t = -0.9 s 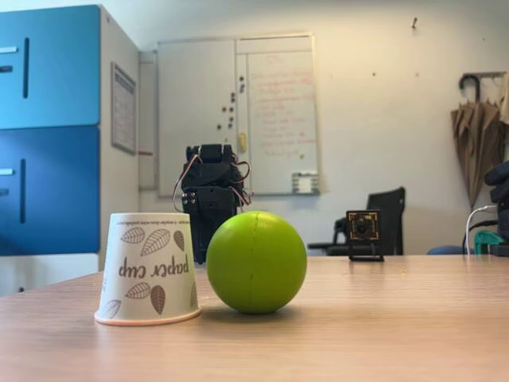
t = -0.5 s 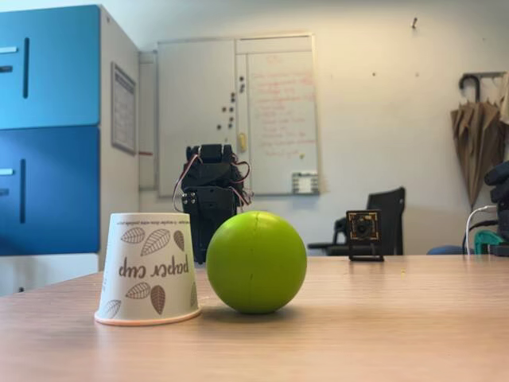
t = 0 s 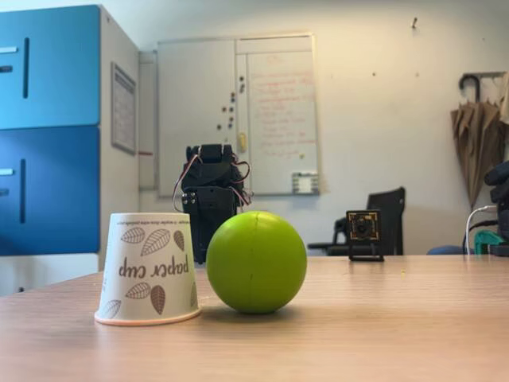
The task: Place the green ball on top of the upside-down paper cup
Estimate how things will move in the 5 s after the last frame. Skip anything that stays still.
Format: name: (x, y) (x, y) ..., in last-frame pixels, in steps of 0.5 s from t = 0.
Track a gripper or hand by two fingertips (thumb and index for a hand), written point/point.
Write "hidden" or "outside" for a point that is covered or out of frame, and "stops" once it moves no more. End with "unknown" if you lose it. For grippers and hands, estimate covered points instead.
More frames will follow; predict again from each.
human hand: outside outside outside outside (505, 102)/(490, 76) (507, 180)/(502, 166) (507, 128)/(503, 115) outside outside outside outside
gripper: (207, 265)/(207, 265) (207, 265)/(207, 265) (207, 265)/(207, 265) (207, 265)/(207, 265) (207, 265)/(207, 265) (204, 227)/(201, 227) (214, 173)/(203, 166) (268, 193)/(264, 165) (290, 207)/(290, 164) (277, 254)/(261, 214) (274, 276)/(259, 248)

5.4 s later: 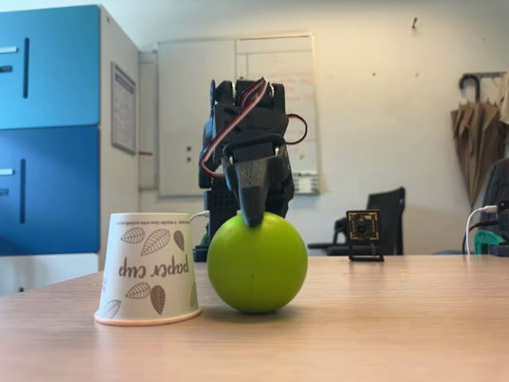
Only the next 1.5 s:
green ball: (258, 262) (261, 258) (274, 229) (285, 197)
gripper: (272, 277)/(260, 254) (285, 246)/(279, 215) (279, 37)/outside (156, 2)/outside

